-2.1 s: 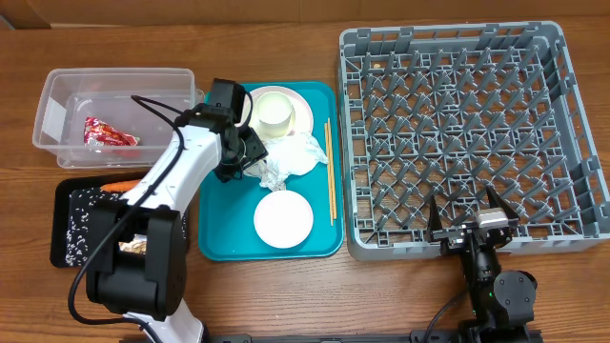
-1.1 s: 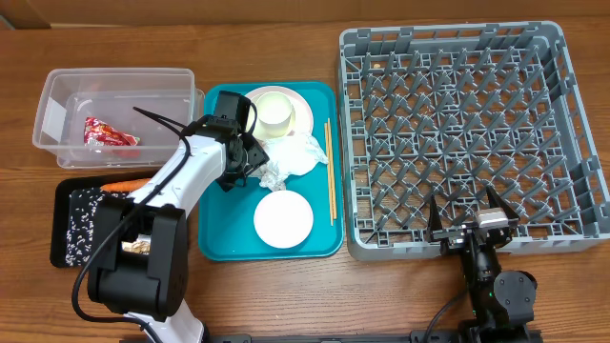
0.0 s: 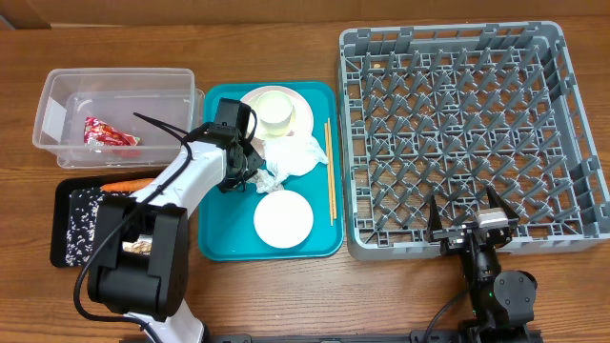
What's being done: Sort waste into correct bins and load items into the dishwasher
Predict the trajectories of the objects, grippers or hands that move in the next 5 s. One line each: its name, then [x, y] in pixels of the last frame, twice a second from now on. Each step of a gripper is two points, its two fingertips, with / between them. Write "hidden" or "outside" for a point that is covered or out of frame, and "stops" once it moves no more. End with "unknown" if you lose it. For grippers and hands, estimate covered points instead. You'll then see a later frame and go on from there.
small crumpled white napkin: [264, 175] [257, 159] [222, 116] [143, 121] [145, 115] [122, 113] hidden [122, 113] stops
robot's left gripper: [242, 173]/[245, 171] [240, 147]/[240, 147] [196, 103]/[197, 103] [115, 109]/[115, 109] [123, 106]/[125, 104] [123, 107]/[139, 87] [158, 111]/[184, 93] [250, 140]/[285, 135] [272, 156]/[307, 154] [268, 169]/[301, 165] [268, 171]/[301, 167]

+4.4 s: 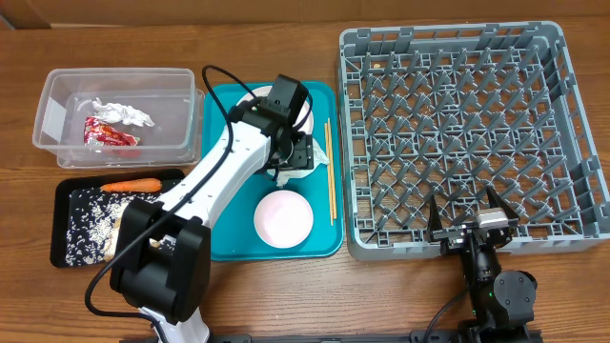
large white napkin: [294, 158] [294, 158] [294, 158] [290, 152] [267, 112] [151, 108] [151, 119] [152, 130] [152, 137] stops
robot's left gripper: [270, 164]/[303, 161] [269, 170]/[302, 166] [273, 179]/[293, 176] [279, 158]/[279, 158] [252, 119]/[253, 119] [147, 112]/[147, 112] [145, 129]/[153, 122] [145, 126]/[154, 119] [146, 142]/[158, 134] [150, 143]/[157, 139] [153, 132]/[156, 130]

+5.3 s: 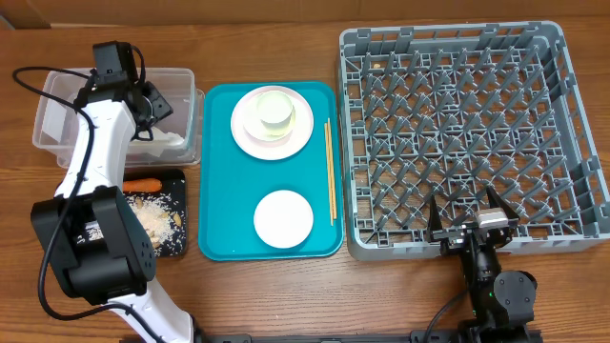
white cup: [274, 111] [274, 111] [274, 111] [274, 111] [274, 111] [274, 111] [274, 111] [274, 111] [270, 102] [258, 92] [260, 91]
robot's left gripper: [139, 123]/[159, 109] [117, 109]/[152, 86] [167, 124]/[200, 107] [244, 125]/[281, 120] [246, 113]/[275, 107] [246, 105]/[271, 98] [241, 108]/[263, 100] [252, 120]/[264, 116] [254, 107]/[254, 107] [241, 91]/[241, 91] [248, 95]/[248, 95]

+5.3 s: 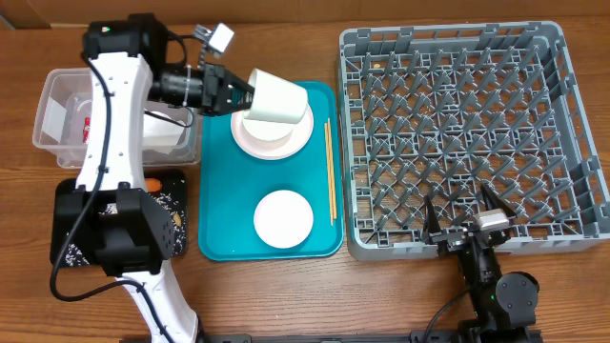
white cup: [277, 97] [302, 103] [336, 124] [347, 131] [349, 131] [348, 131] [346, 130] [341, 131] [348, 128] [359, 123] [410, 102]
robot's left gripper: [267, 98]/[267, 98] [291, 102]/[291, 102] [332, 123]/[332, 123] [338, 127]/[338, 127] [340, 127]/[340, 127] [340, 127]/[340, 127] [341, 126]/[341, 126] [339, 126]/[341, 127] [337, 123]/[340, 124] [312, 111]/[316, 111] [299, 113]/[305, 114]
robot's right gripper: [427, 196]/[479, 185] [417, 209]/[455, 183] [371, 194]/[381, 164] [365, 177]/[367, 142] [365, 172]/[369, 136] [363, 161]/[369, 128] [352, 163]/[357, 128] [352, 155]/[356, 131] [355, 151]/[360, 128] [365, 146]/[370, 126] [428, 116]/[437, 105]

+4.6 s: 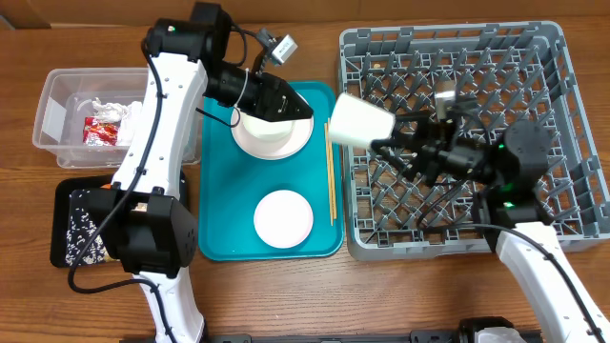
white cup: [361, 122] [423, 98] [472, 85] [491, 117] [484, 170] [473, 186] [464, 190] stops
robot's left gripper: [307, 111]/[311, 112] [299, 113]/[305, 114] [299, 113]/[305, 114] [296, 115]/[303, 115] [284, 120]/[293, 120] [283, 121]/[292, 120] [277, 122]/[291, 121] [268, 119]/[279, 118] [224, 141]/[244, 140] [228, 178]/[245, 178] [252, 215]/[268, 215]
robot's right gripper: [375, 140]/[381, 121] [441, 108]/[451, 101] [465, 111]/[482, 118] [495, 126]/[523, 138] [481, 168]/[511, 181] [466, 178]/[493, 190] [458, 181]/[490, 194] [453, 176]/[500, 195] [411, 152]/[457, 164] [367, 166]/[413, 166] [366, 167]/[411, 167]

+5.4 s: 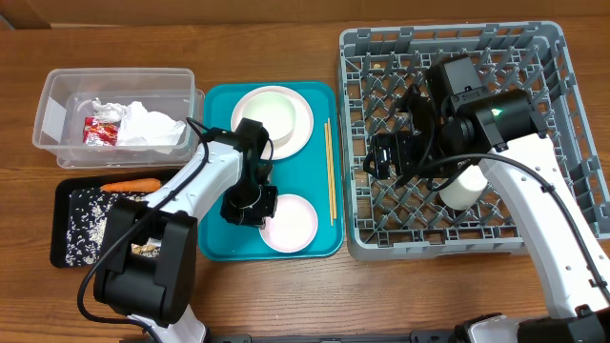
small pink bowl: [289, 223] [289, 179] [294, 166] [296, 164] [300, 161] [352, 125] [434, 67] [517, 10] [498, 43] [482, 58] [465, 76]
robot's left gripper: [262, 226]/[262, 226] [260, 180]/[261, 180] [264, 167]/[264, 167] [269, 167]/[269, 167] [267, 163]/[280, 163] [263, 154]/[290, 154] [256, 145]/[302, 146] stops
robot's right gripper: [366, 168]/[412, 168] [360, 155]/[404, 156] [325, 167]/[357, 160] [324, 161]/[339, 158] [330, 159]/[330, 159] [356, 126]/[356, 126] [436, 45]/[436, 45] [530, 20]/[530, 20] [507, 43]/[507, 43] [478, 59]/[486, 53] [436, 84]/[458, 65]

